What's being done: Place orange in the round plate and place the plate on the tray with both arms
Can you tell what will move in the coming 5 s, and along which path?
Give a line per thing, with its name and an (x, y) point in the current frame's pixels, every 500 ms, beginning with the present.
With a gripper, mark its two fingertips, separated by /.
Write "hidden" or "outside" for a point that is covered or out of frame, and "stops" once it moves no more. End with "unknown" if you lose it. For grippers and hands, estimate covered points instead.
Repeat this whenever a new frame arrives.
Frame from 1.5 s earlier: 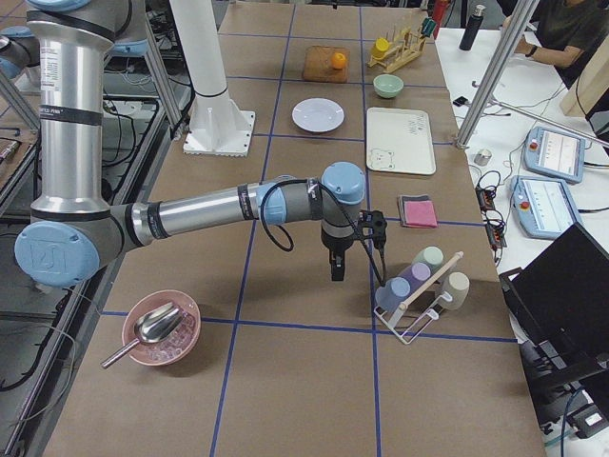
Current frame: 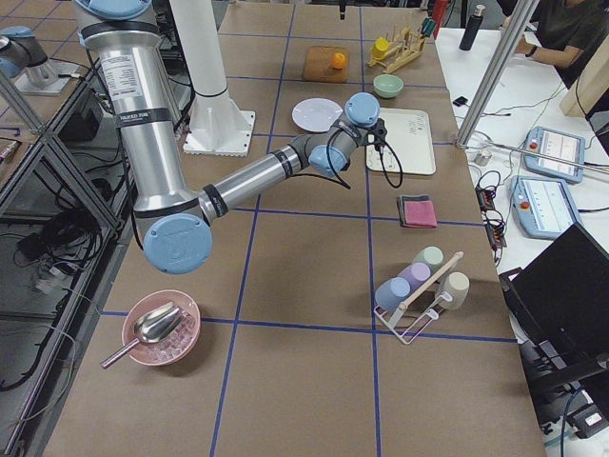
orange: (338, 61) (338, 61) (338, 61) (338, 61) (338, 61) (340, 65) (343, 71) (338, 84) (330, 96) (322, 103) (322, 105)
robot's left gripper: (343, 11)/(342, 19) (344, 24)/(344, 31) (339, 40)/(339, 49) (337, 50)/(337, 59) (339, 56)/(339, 65) (340, 60)/(341, 68) (344, 68)/(346, 74) (340, 84)/(343, 91) (329, 97)/(331, 104) (322, 103)/(325, 110) (321, 100)/(324, 108)
robot's right gripper: (338, 139)/(339, 166) (334, 118)/(331, 143) (330, 109)/(324, 133) (327, 106)/(321, 129) (323, 103)/(318, 127) (318, 101)/(314, 125) (315, 105)/(311, 128) (316, 111)/(311, 133) (321, 110)/(316, 131) stops

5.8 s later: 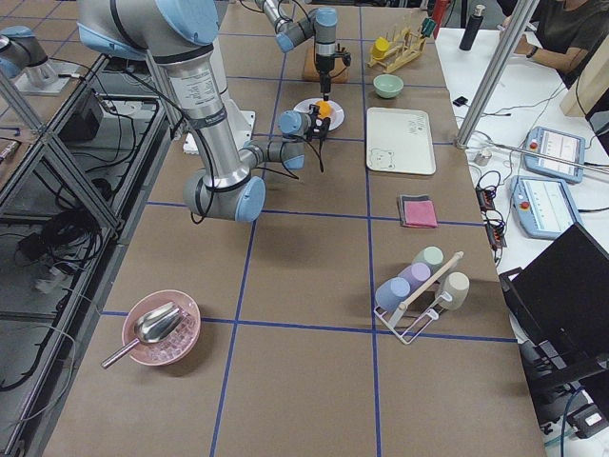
orange: (324, 109) (324, 107) (325, 105) (333, 103) (358, 103) (383, 102) (400, 105) (402, 118) (403, 129) stops
round white plate: (318, 115) (319, 112) (319, 110) (327, 107) (351, 105) (376, 104) (393, 107) (394, 120) (396, 131) stops
robot's left gripper: (323, 94)/(326, 102) (324, 92)/(327, 99) (328, 85)/(330, 92) (334, 70)/(335, 76) (340, 56)/(339, 62) (345, 48)/(343, 55) (346, 47)/(344, 54) (346, 47)/(344, 54) (347, 46)/(345, 53) (348, 44)/(345, 51) (346, 26)/(340, 34)
robot's right gripper: (319, 114)/(314, 133) (317, 115)/(314, 129) (317, 112)/(316, 115) (318, 110)/(318, 111) (327, 99)/(327, 100) (358, 95)/(358, 96) (383, 111)/(382, 112) (383, 124)/(383, 125) (380, 123)/(375, 134) (358, 118)/(355, 139) (359, 126)/(366, 144)

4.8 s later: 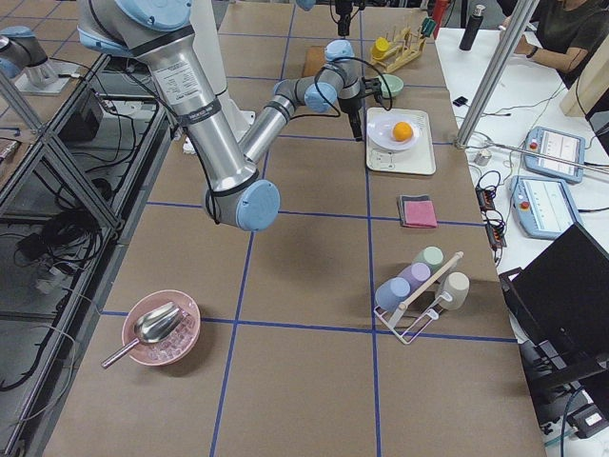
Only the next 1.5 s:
robot's left gripper: (347, 36)/(343, 44) (344, 15)/(338, 24) (343, 9)/(337, 17) (342, 6)/(337, 15)
robot's right gripper: (356, 122)/(359, 140) (361, 141)/(366, 161) (343, 202)/(346, 226) (329, 243)/(331, 271)

